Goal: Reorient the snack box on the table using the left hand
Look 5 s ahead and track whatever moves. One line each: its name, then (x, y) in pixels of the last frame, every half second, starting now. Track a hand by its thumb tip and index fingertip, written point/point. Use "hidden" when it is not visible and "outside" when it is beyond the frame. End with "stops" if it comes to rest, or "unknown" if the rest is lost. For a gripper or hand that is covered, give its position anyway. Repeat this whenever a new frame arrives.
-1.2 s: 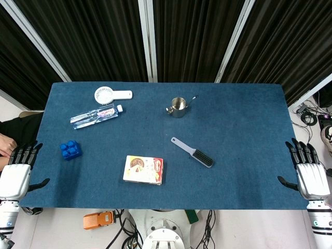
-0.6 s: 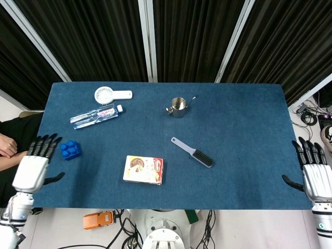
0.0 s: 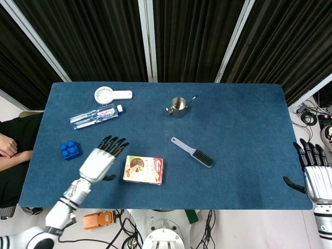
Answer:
yellow and red snack box: (143, 170) (143, 170) (143, 170) (143, 170) (143, 170) (150, 163) (157, 148) (154, 141) (148, 140) (144, 139) (142, 140)
left robot hand: (115, 176)/(128, 143) (148, 188)/(162, 156) (155, 186)/(166, 154) (154, 185)/(165, 156) (155, 184)/(165, 158) (161, 176)/(169, 149) (164, 160)/(168, 130) (159, 151)/(160, 122) (152, 152)/(151, 120) (145, 153)/(145, 118) (141, 153)/(145, 118)

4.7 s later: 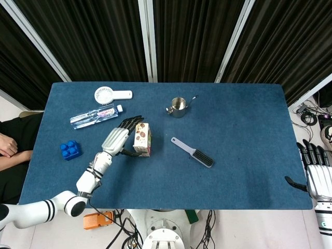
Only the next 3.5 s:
yellow and red snack box: (142, 140) (142, 140) (142, 140) (144, 141) (156, 140) (156, 143) (156, 146) (154, 146)
left robot hand: (142, 153)/(144, 118) (141, 154)/(147, 118) (145, 153)/(151, 117) (148, 152)/(150, 125) (155, 149)/(155, 121) (153, 153)/(153, 126) (147, 157)/(149, 131) (140, 158)/(142, 127)

